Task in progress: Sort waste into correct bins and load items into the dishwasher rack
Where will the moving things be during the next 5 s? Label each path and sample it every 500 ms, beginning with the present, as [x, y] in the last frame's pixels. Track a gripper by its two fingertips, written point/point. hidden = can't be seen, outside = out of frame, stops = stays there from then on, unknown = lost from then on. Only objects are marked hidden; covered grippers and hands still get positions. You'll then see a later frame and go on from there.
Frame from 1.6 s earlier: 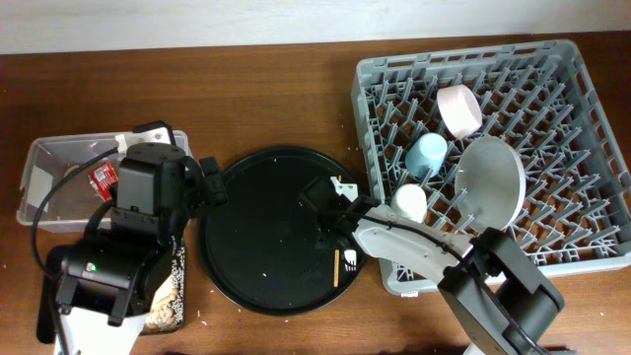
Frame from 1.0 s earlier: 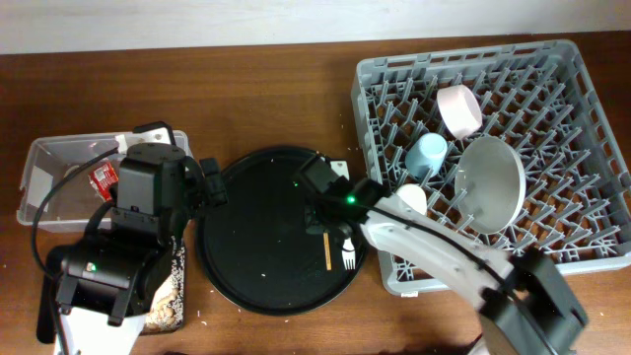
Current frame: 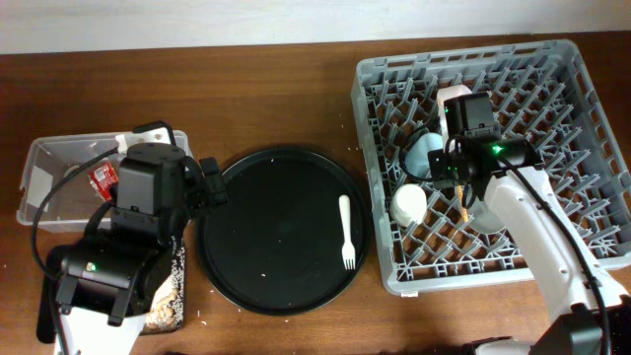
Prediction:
wooden chopstick: [455, 163] [456, 161] [457, 158] [457, 155] [457, 154] [457, 151] [457, 150] [473, 133] [472, 138] [435, 153] [435, 153]
robot's right gripper: [453, 165]/[453, 165] [475, 167]/[475, 167] [469, 167]/[485, 164] [450, 123]/[467, 123] [446, 132]/[462, 131] [454, 125]/[470, 127] [453, 131]/[455, 131] [473, 110]/[473, 110] [480, 116]/[480, 116] [431, 134]/[432, 134] [431, 134]/[431, 134]

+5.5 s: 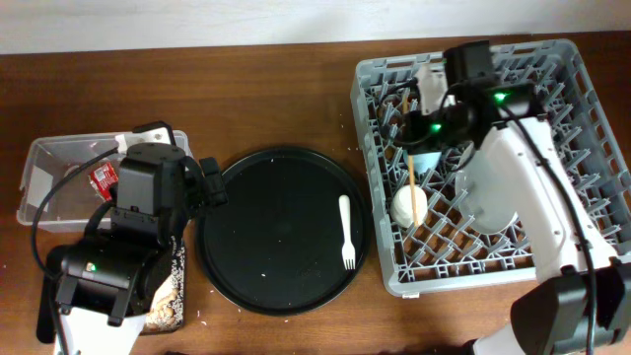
wooden chopstick: [410, 160] [385, 158] [386, 187] stops
white plastic fork: [347, 233] [347, 233] [347, 233] [347, 233] [344, 221] [338, 200] [360, 170] [385, 142] [381, 169] stops
robot's right gripper: [404, 139]/[404, 139] [383, 142]/[391, 141] [343, 166]/[357, 165] [334, 231]/[347, 230] [340, 238]/[352, 238] [331, 225]/[333, 225] [401, 139]/[404, 139] [382, 146]/[392, 145] [401, 131]/[421, 129] [497, 216]/[570, 194] [528, 279]/[603, 243]

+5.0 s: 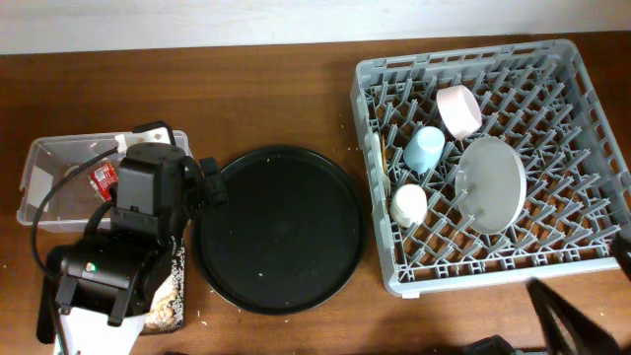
robot's left gripper: [149, 180]/[209, 164] [149, 180]/[209, 164] [149, 180]/[209, 164] [149, 180]/[209, 164] [149, 180]/[209, 164] [149, 180]/[209, 164] [101, 223]/[167, 203] [117, 271]/[176, 251] [166, 238]/[209, 223] [155, 235]/[208, 228] [148, 235]/[202, 229]
robot's right gripper: [528, 279]/[603, 243] [498, 251]/[566, 238] [437, 212]/[489, 201] [424, 221]/[472, 211] stops

